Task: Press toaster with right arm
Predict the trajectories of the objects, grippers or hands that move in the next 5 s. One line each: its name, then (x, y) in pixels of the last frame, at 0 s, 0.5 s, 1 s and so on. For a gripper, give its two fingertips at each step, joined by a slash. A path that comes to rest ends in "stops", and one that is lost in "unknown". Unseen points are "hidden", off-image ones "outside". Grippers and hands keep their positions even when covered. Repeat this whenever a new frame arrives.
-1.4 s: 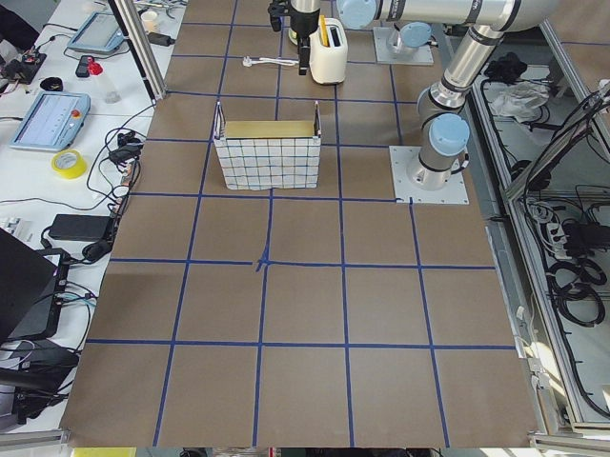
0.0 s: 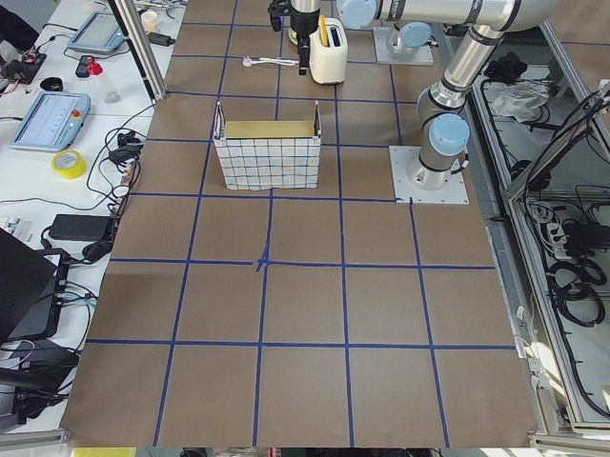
right gripper: outside outside outside outside outside outside (319, 14)/(321, 14) (320, 18)/(322, 18) (320, 22)/(322, 22) (320, 26)/(322, 26) (320, 30)/(322, 30)

